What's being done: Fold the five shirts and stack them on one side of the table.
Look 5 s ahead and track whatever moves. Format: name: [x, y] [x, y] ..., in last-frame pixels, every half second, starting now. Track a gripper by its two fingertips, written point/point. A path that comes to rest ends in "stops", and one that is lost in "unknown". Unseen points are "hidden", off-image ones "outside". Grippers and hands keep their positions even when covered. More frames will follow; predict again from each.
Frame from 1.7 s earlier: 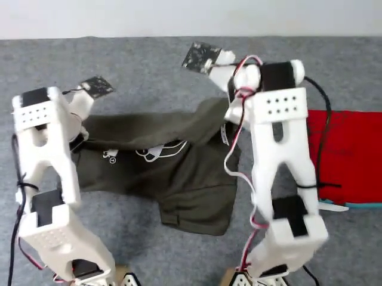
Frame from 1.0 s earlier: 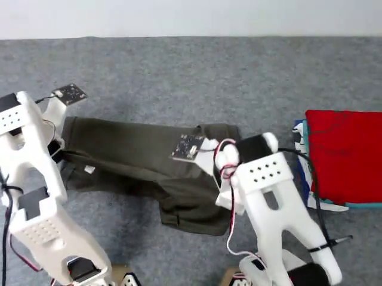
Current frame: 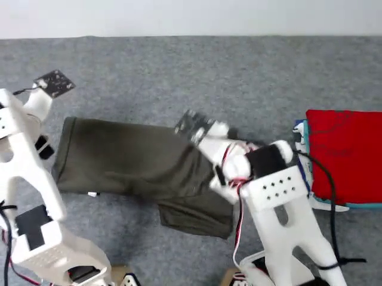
dark olive t-shirt: [156, 167] [157, 168] [157, 167] [156, 166] [156, 166] [156, 166] [156, 165] [155, 165] [154, 162] [151, 158] [150, 155]
left gripper: [46, 157]/[56, 162] [73, 146]/[84, 150] [74, 139]/[82, 141] [60, 128]/[69, 130] [84, 127]/[94, 133] [152, 161]/[157, 174] [200, 204]/[201, 221] [209, 224]/[211, 235] [212, 215]/[213, 219] [205, 182]/[207, 185] [191, 157]/[194, 160]
right gripper: [222, 192]/[230, 183] [217, 155]/[226, 148] [226, 136]/[232, 132] [225, 130]/[233, 125] [238, 125]/[248, 120] [298, 130]/[309, 130] [327, 150]/[339, 152] [325, 166]/[337, 168] [333, 173]/[345, 175] [338, 175]/[350, 178] [337, 176]/[349, 178]

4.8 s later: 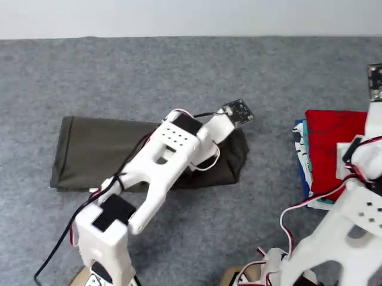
dark olive t-shirt: [150, 155] [150, 155] [149, 155] [149, 156] [149, 156] [149, 156] [149, 156] [149, 156] [147, 156] [152, 156] [179, 157]
left gripper: [195, 160]/[197, 163] [185, 151]/[190, 156] [176, 142]/[183, 148] [169, 157]/[175, 166] [167, 156]/[173, 166] [132, 146]/[145, 153] [76, 149]/[97, 150] [71, 154]/[90, 154] [70, 150]/[80, 151] [101, 141]/[105, 142] [176, 142]/[180, 144]
right gripper: [338, 175]/[350, 178] [336, 177]/[348, 179] [335, 178]/[346, 181] [334, 179]/[346, 181] [334, 179]/[346, 181] [332, 181]/[344, 183] [329, 184]/[341, 186] stops

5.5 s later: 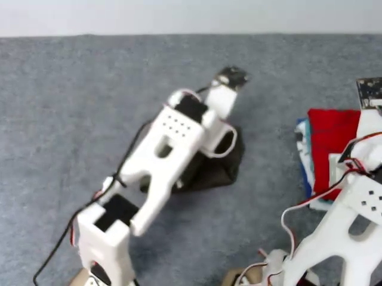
left gripper: [214, 143]/[218, 145] [200, 133]/[206, 136] [186, 123]/[193, 127] [190, 152]/[196, 156] [180, 160]/[187, 164] [167, 163]/[174, 167] [154, 166]/[161, 170] [158, 142]/[165, 147] [162, 128]/[170, 133] [149, 115]/[158, 119] [137, 102]/[145, 105]
right gripper: [331, 184]/[343, 186] [330, 184]/[342, 186] [329, 185]/[341, 187] [328, 185]/[340, 187] [328, 185]/[340, 187] [328, 185]/[340, 187] [328, 185]/[340, 187] [328, 185]/[340, 187] [326, 186]/[338, 188] [319, 184]/[331, 186] [311, 182]/[323, 184]

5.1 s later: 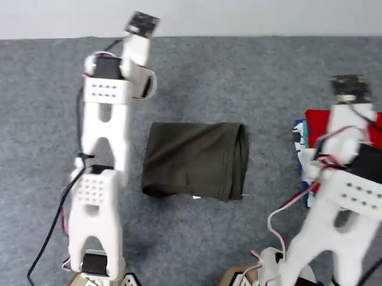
left gripper: [134, 99]/[143, 102] [67, 123]/[76, 124] [29, 147]/[39, 145] [27, 153]/[36, 151] [26, 157]/[35, 155] stops
right gripper: [309, 182]/[321, 184] [223, 194]/[234, 190] [204, 194]/[214, 189] [223, 189]/[231, 185] [226, 186]/[235, 181] [216, 186]/[224, 181] [220, 187]/[229, 182] [213, 163]/[222, 157] [201, 137]/[211, 131] [215, 129]/[226, 125] [231, 125]/[238, 124]

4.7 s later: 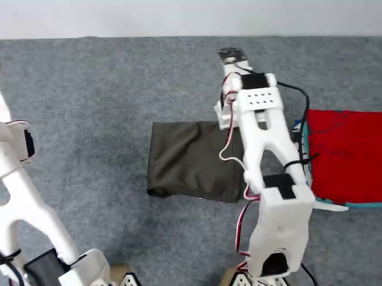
dark olive t-shirt: [199, 160] [201, 155] [201, 155] [201, 155] [202, 155] [208, 154] [215, 145] [212, 136] [213, 128] stops
left gripper: [26, 159]/[35, 157] [26, 159]/[35, 157] [26, 159]/[35, 157] [26, 159]/[35, 157] [30, 164]/[38, 162] stops
right gripper: [226, 129]/[237, 126] [234, 123]/[239, 122] [228, 128]/[239, 126] [204, 151]/[217, 147] [208, 154]/[216, 152] [224, 152]/[229, 150] [241, 133]/[243, 129] [230, 123]/[233, 117] [224, 108]/[237, 105] [204, 114]/[221, 119] [202, 123]/[217, 130]

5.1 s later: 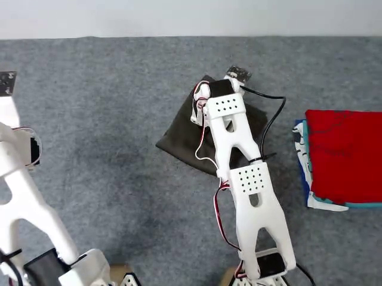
dark olive t-shirt: [213, 127] [214, 122] [230, 119] [288, 126] [333, 131] [355, 138] [363, 147] [364, 151] [365, 155] stops
left gripper: [31, 166]/[39, 164] [26, 168]/[34, 166] [10, 177]/[17, 175] stops
right gripper: [201, 125]/[216, 132] [210, 125]/[216, 127] [228, 124]/[234, 124] [278, 134]/[283, 133] [325, 145]/[331, 143] [353, 150]/[359, 148] [368, 152]/[373, 150] [369, 150]/[377, 148] [367, 147]/[378, 144] [370, 150]/[380, 147] [374, 156]/[381, 153]

